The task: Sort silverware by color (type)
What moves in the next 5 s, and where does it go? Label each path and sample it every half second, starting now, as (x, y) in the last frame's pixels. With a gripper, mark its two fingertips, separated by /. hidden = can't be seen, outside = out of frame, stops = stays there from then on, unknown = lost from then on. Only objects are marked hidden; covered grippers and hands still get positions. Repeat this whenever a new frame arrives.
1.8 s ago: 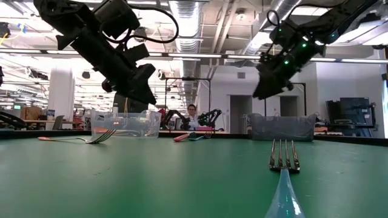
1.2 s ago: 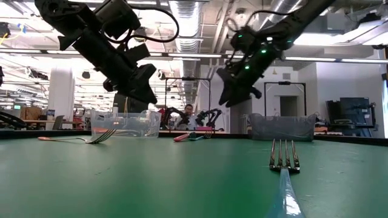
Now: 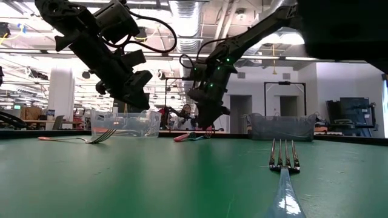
blue-handled fork: (200, 137) (200, 137) (202, 138) (203, 138) (219, 140) (229, 140) (229, 140) (232, 140) (238, 140) (259, 138) (279, 135)
robot's left gripper: (142, 108)/(148, 109) (142, 108)/(148, 109) (141, 108)/(148, 109) (142, 107)/(148, 108) (141, 108)/(147, 109) (133, 112)/(139, 114) (131, 109)/(138, 111) (133, 108)/(140, 109) (132, 113)/(139, 114) stops
robot's right gripper: (200, 129)/(204, 130) (203, 129)/(204, 129) (203, 132)/(203, 132) (209, 139)/(209, 139) (242, 140)/(242, 141) (245, 124)/(244, 124) (234, 129)/(231, 128) (234, 136)/(228, 135) (236, 152)/(234, 152) (237, 111)/(237, 111) (263, 102)/(263, 101)

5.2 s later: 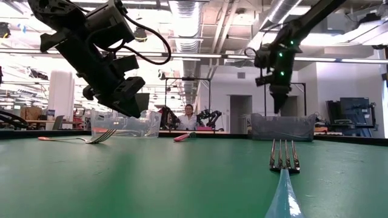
blue-handled fork: (285, 183) (285, 183) (285, 183) (285, 183) (284, 184) (283, 184) (284, 184) (290, 181) (288, 168) (263, 119) (264, 106)
robot's left gripper: (132, 116)/(138, 117) (132, 115)/(138, 116) (144, 108)/(150, 109) (150, 108)/(156, 108) (148, 109)/(154, 108) (142, 105)/(146, 103) (146, 99)/(150, 96) (147, 95)/(150, 91) (147, 94)/(151, 91) (151, 91)/(155, 87) (153, 92)/(157, 88)
robot's right gripper: (274, 113)/(275, 113) (278, 114)/(280, 113) (258, 93)/(262, 95) (236, 103)/(240, 108) (263, 114)/(262, 124) (282, 140)/(279, 163) (289, 144)/(285, 164) (281, 156)/(281, 157) (276, 127)/(276, 128) (282, 79)/(282, 79) (277, 75)/(277, 75)

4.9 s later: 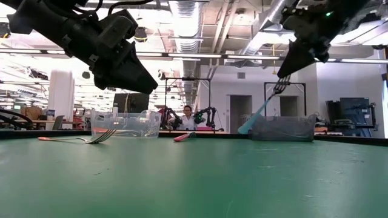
blue-handled fork: (263, 108) (270, 100) (278, 92) (279, 121) (280, 133) stops
robot's left gripper: (152, 91)/(156, 87) (153, 92)/(158, 89) (154, 94)/(159, 91) (155, 95)/(161, 92) (157, 97)/(162, 95) (156, 97)/(162, 95) (163, 94)/(169, 93) (159, 100)/(164, 99) (140, 116)/(145, 117) (99, 109)/(101, 109) (71, 128)/(74, 130)
robot's right gripper: (278, 76)/(279, 76) (282, 81)/(282, 80) (289, 69)/(290, 69) (309, 85)/(309, 85) (270, 90)/(279, 88) (265, 93)/(273, 93) (246, 77)/(253, 81) (214, 104)/(221, 107) (182, 119)/(187, 120) (129, 98)/(138, 105) (109, 127)/(122, 138)

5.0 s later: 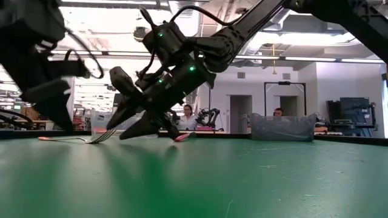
orange-handled fork: (78, 139) (81, 139) (77, 134) (73, 129) (69, 124) (71, 123) (85, 108) (128, 86) (131, 105) (120, 131) (120, 131)
robot's left gripper: (71, 128)/(74, 130) (76, 136)/(79, 137) (86, 128)/(88, 128) (104, 107)/(103, 108) (95, 117)/(92, 116) (96, 117)/(96, 117) (105, 112)/(105, 112) (150, 71)/(150, 71) (140, 106)/(140, 106) (151, 98)/(154, 98) (179, 110)/(185, 109)
robot's right gripper: (109, 127)/(122, 138) (106, 129)/(117, 138) (115, 134)/(115, 134) (133, 111)/(133, 111) (132, 99)/(132, 99) (130, 93)/(130, 93) (147, 90)/(153, 88) (184, 113)/(194, 108) (195, 123)/(204, 118) (199, 118)/(208, 114) (244, 86)/(253, 85)

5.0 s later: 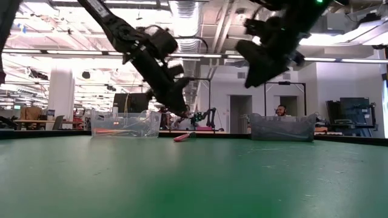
pink-handled fork: (184, 137) (184, 137) (184, 137) (184, 137) (184, 137) (175, 136) (169, 136) (168, 136) (166, 119) (33, 48) hidden
robot's left gripper: (179, 110)/(185, 109) (184, 132)/(190, 132) (185, 125)/(191, 127) (190, 121)/(197, 121) (194, 126)/(201, 127) (185, 137)/(192, 139) (170, 131)/(176, 134) (170, 137)/(173, 139) (177, 121)/(178, 121) (50, 59)/(46, 58) outside
robot's right gripper: (244, 86)/(253, 85) (254, 97)/(263, 98) (253, 96)/(263, 98) (254, 96)/(263, 97) (255, 94)/(264, 96) (255, 95)/(264, 97) (255, 95)/(264, 97) (255, 95)/(264, 97) (255, 95)/(264, 97) (256, 93)/(265, 96) (245, 86)/(252, 89)

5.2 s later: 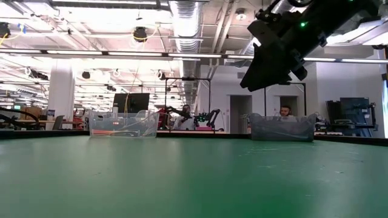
robot's left gripper: outside outside outside outside (136, 16)/(134, 14) (132, 28)/(132, 28) (120, 22)/(120, 22) (107, 32)/(107, 32) (96, 38)/(96, 38) (98, 37)/(98, 37) (100, 46)/(100, 46)
robot's right gripper: (241, 86)/(249, 89) (241, 87)/(249, 91) (239, 86)/(248, 90) (223, 55)/(230, 63) outside (266, 13)/(266, 13) (288, 19)/(287, 20) (290, 32)/(289, 32) (295, 57)/(295, 58) (300, 45)/(300, 46) (303, 49)/(303, 50)

